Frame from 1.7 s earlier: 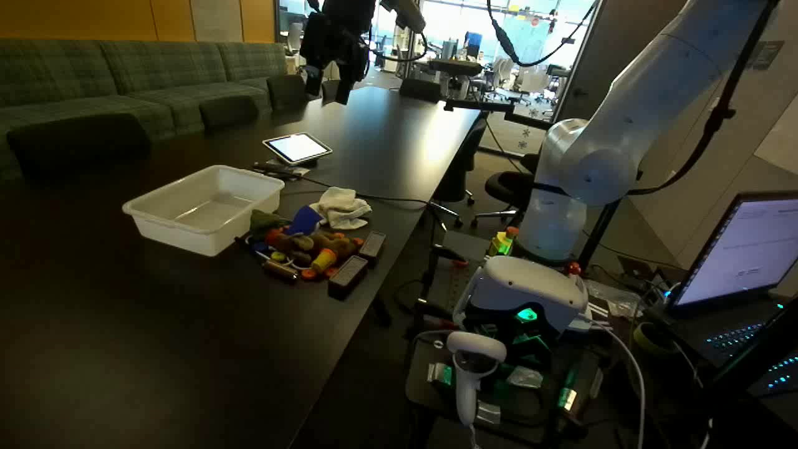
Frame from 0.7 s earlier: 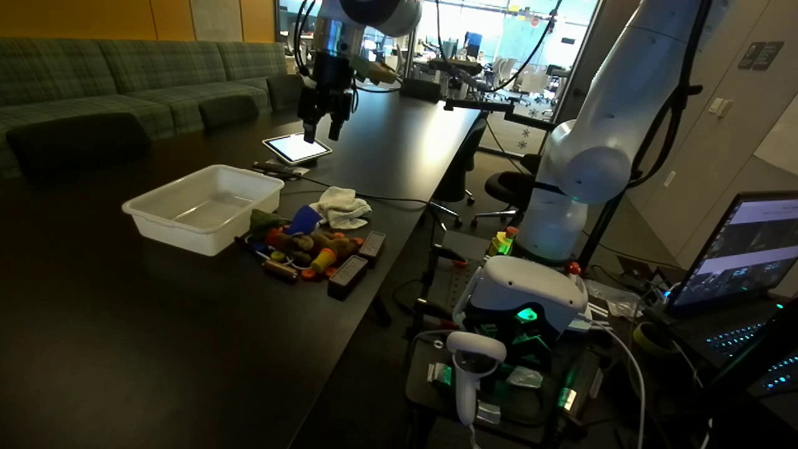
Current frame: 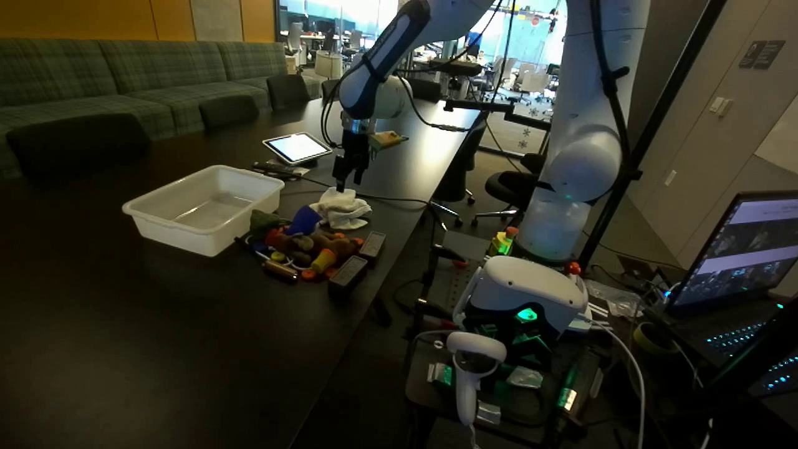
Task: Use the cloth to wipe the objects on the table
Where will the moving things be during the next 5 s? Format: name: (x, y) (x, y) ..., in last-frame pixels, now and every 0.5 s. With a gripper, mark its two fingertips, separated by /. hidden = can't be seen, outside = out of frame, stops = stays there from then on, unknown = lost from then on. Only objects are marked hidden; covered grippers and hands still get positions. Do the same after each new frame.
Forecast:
white cloth: (340, 208) (340, 208) (340, 210) (342, 210) (353, 211) (385, 214) (405, 224) (398, 234) (385, 249) (367, 274) (339, 299)
dark whiteboard eraser: (348, 276) (348, 276) (348, 276) (348, 276) (348, 276) (348, 276) (348, 276) (344, 282) (325, 304) (289, 343) (250, 388)
dark whiteboard eraser: (372, 248) (372, 248) (372, 248) (372, 248) (372, 248) (372, 248) (372, 248) (366, 253) (350, 271) (324, 302) (297, 337)
yellow tub with orange lid: (323, 261) (323, 261) (323, 261) (323, 261) (323, 261) (323, 261) (323, 261) (323, 261) (317, 264) (296, 274) (267, 287)
brown plush toy: (319, 244) (319, 244) (319, 244) (319, 244) (319, 244) (319, 244) (319, 244) (319, 244) (315, 246) (300, 252) (279, 260)
orange disc: (308, 273) (308, 273) (308, 273) (308, 273) (308, 273) (308, 273) (308, 273) (308, 273) (304, 277) (289, 291) (271, 308)
orange disc: (332, 273) (332, 273) (332, 273) (332, 273) (332, 273) (332, 273) (332, 273) (332, 273) (330, 274) (319, 286) (302, 306)
gripper: (356, 183)/(341, 190) (349, 197)/(334, 205) (344, 204)/(328, 213) (345, 210)/(333, 217) (355, 212)/(350, 216) (386, 214)/(385, 215) (407, 229)/(407, 229) (396, 239)/(396, 240) (382, 254)/(382, 254) (361, 276)/(361, 277) (329, 310)/(328, 311)

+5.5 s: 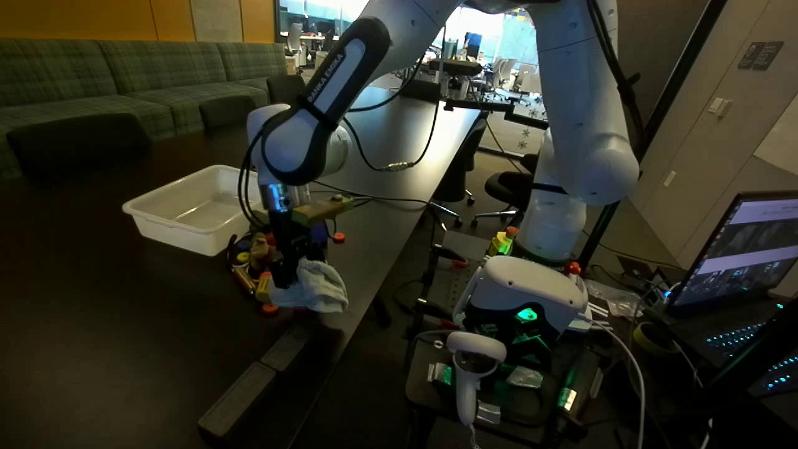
white cloth: (308, 287) (327, 218) (342, 210) (348, 212) (336, 227) (315, 245) (289, 283) (259, 291) (239, 279) (286, 222) (325, 210)
blue sponge: (309, 237) (309, 237) (309, 237) (308, 238) (306, 240) (287, 257) (251, 300) (229, 327) (216, 343) stops
yellow tub with orange lid: (266, 287) (267, 287) (267, 287) (267, 287) (269, 289) (255, 309) (222, 353) (205, 399) (195, 435) (192, 416) (193, 432)
brown plush toy: (279, 261) (282, 262) (282, 262) (281, 262) (280, 264) (255, 280) (209, 313) (185, 329) (173, 337) stops
red plush radish with green leaves: (266, 229) (266, 229) (266, 229) (264, 231) (259, 235) (250, 242) (230, 265) (223, 278) (222, 284) stops
orange disc: (271, 308) (271, 308) (271, 308) (271, 309) (272, 310) (268, 328) hidden hidden (261, 347) stops
orange disc: (302, 306) (302, 306) (302, 306) (302, 306) (302, 306) (302, 306) (276, 330) (273, 339) stops
orange disc: hidden (324, 273) (324, 273) (324, 273) (324, 273) (324, 273) (323, 296) (323, 303) stops
gripper: (306, 291)/(305, 292) (324, 221)/(323, 221) (344, 193)/(343, 193) (345, 213)/(344, 213) (328, 233)/(328, 234) (302, 253)/(301, 254) (272, 292)/(271, 293) (240, 327)/(238, 328) (222, 281)/(221, 282) (278, 223)/(277, 224) (317, 208)/(317, 208)

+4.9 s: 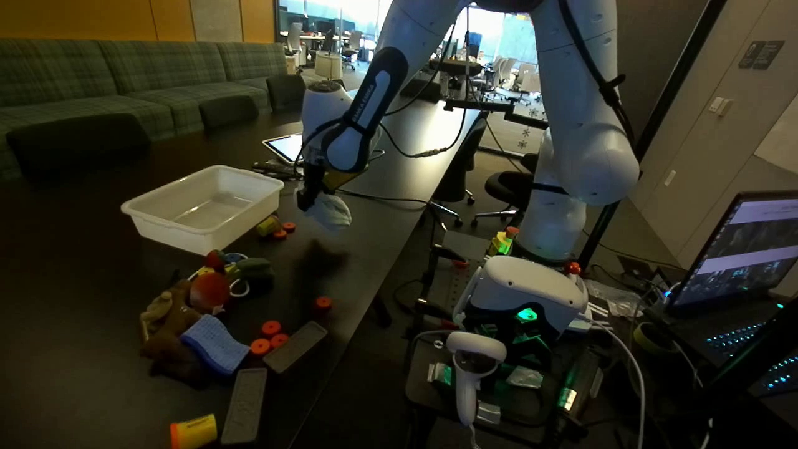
white cloth: (324, 210) (325, 212) (317, 217) (302, 223) (282, 237) (255, 257) (226, 271) (200, 282) (236, 249) (315, 227) (338, 264)
brown plush toy: (173, 337) (173, 337) (173, 337) (173, 337) (173, 337) (172, 338) (164, 342) (157, 345) stops
red plush radish with green leaves: (224, 284) (224, 284) (224, 284) (224, 284) (224, 285) (224, 290) (227, 304) (230, 318) stops
gripper: (315, 209)/(314, 209) (316, 206)/(315, 207) (303, 213)/(302, 213) (285, 222)/(284, 223) (264, 239)/(264, 239) (237, 263)/(236, 264) (205, 293)/(204, 293) (176, 290)/(175, 291) (214, 245)/(213, 246) (306, 227)/(306, 227) (353, 263)/(352, 264)

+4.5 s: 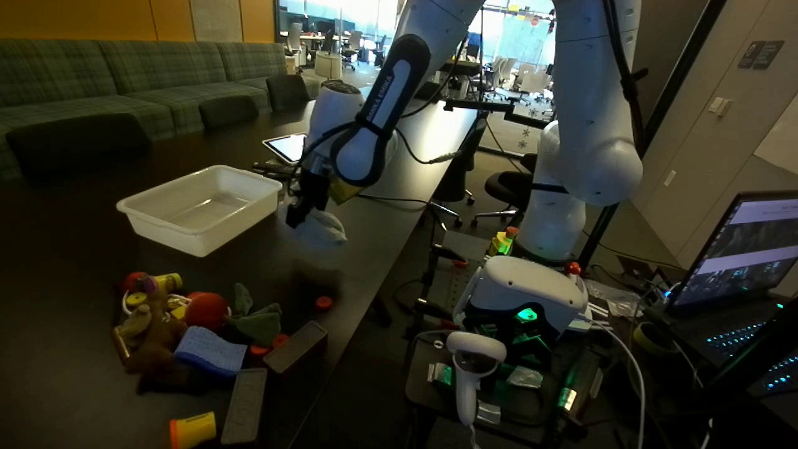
white cloth: (313, 224) (336, 262) (353, 296) (325, 308) (315, 272) (336, 266) (352, 285) (330, 306) (287, 293) (241, 270) (198, 242)
dark whiteboard eraser: (244, 408) (244, 408) (244, 408) (242, 410) (242, 410) (242, 410) (242, 410) (236, 418) (229, 426) (223, 434) (217, 440)
dark whiteboard eraser: (295, 349) (295, 349) (295, 350) (292, 352) (292, 353) (292, 353) (292, 353) (286, 359) (273, 369) (260, 380) (248, 389)
blue sponge: (211, 350) (211, 350) (211, 350) (211, 350) (211, 350) (211, 350) (211, 350) (211, 350) (205, 353) (197, 357) (191, 361)
red plush radish with green leaves: (231, 317) (231, 317) (231, 317) (231, 317) (231, 317) (231, 317) (231, 317) (231, 317) (223, 317) (213, 317) (207, 318)
orange disc: (261, 347) (261, 347) (261, 347) (261, 347) (261, 347) (261, 347) (261, 347) (261, 347) (256, 351) (251, 356) (246, 360)
orange disc: (281, 340) (281, 340) (281, 340) (281, 340) (281, 340) (281, 340) (281, 340) (281, 340) (276, 345) (271, 351) (267, 357)
orange disc: (323, 303) (323, 303) (323, 303) hidden (320, 304) (320, 304) (320, 304) (296, 323) (287, 331) (283, 337) (279, 342)
gripper: (301, 227)/(300, 227) (352, 259)/(351, 260) (350, 308)/(350, 309) (321, 328)/(320, 329) (302, 276)/(302, 277) (326, 261)/(325, 262) (350, 297)/(349, 298) (323, 319)/(323, 320) (285, 344)/(284, 345) (233, 328)/(232, 329) (176, 234)/(174, 235)

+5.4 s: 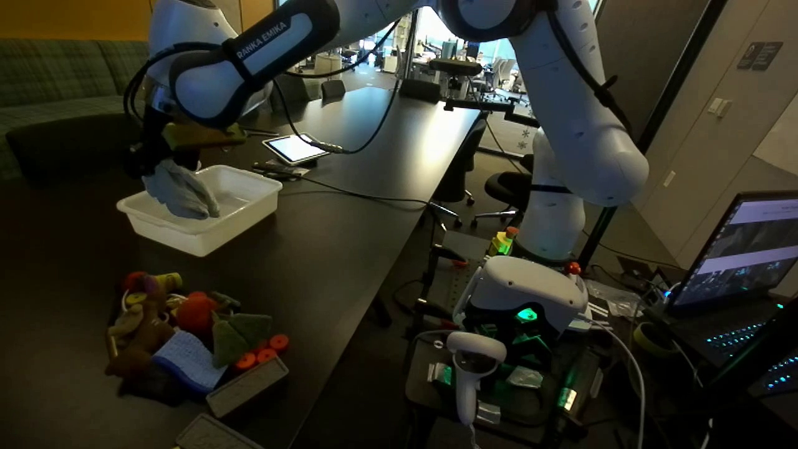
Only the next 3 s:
white cloth: (180, 191) (187, 175) (190, 212) stops
gripper: (160, 182)/(158, 182) (176, 159)/(169, 160) (191, 147)/(163, 150) (174, 127)/(130, 130) (185, 130)/(138, 132) (225, 133)/(181, 135) (290, 142)/(256, 141)

